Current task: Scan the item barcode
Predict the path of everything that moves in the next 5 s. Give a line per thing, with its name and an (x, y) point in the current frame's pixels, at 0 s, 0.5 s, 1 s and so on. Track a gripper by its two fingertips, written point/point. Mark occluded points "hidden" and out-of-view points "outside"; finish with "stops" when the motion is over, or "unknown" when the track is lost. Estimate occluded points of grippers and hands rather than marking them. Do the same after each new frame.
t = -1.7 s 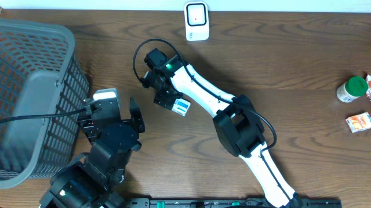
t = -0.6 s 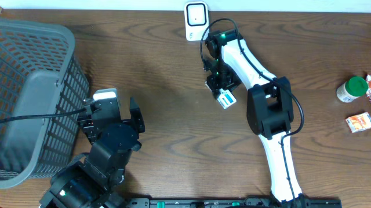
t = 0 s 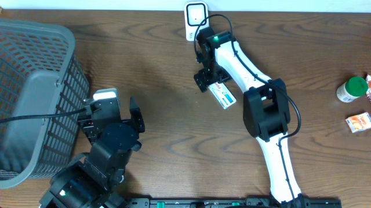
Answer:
white and blue medicine box: (221, 94) (217, 100) (204, 103) (188, 99) (188, 95) (198, 80) (201, 28) (194, 11) (187, 7) (229, 14) (283, 40)
robot's right gripper: (203, 90)/(223, 81) (214, 93)/(220, 90) (192, 99)/(198, 98) (176, 91)/(179, 92) (176, 91)/(179, 92) (191, 72)/(197, 69) (192, 17)/(199, 12) outside (180, 4)/outside (201, 8)/(205, 1) (316, 52)/(325, 51)

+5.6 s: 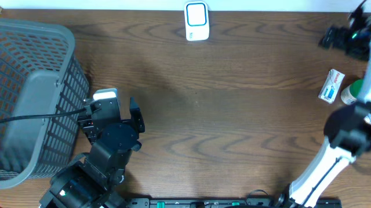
robot's left gripper: (99, 103)/(133, 99) (99, 103)/(133, 99) (99, 103)/(133, 99) (99, 103)/(133, 99) (99, 103)/(133, 99) (99, 103)/(133, 99) (99, 103)/(133, 99) (99, 103)/(133, 99) (94, 108)/(125, 102) (85, 119)/(107, 107) (81, 122)/(104, 112)
robot's right gripper: (323, 39)/(351, 49) (337, 67)/outside outside (287, 109)/(334, 99) (271, 113)/(308, 108) (264, 119)/(296, 115) stops

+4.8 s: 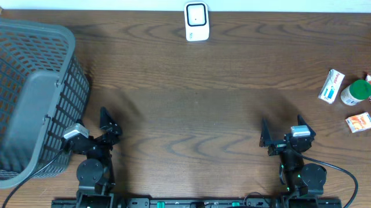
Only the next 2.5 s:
robot's left gripper: (80, 119)/(102, 109) (83, 124)/(107, 115) stops

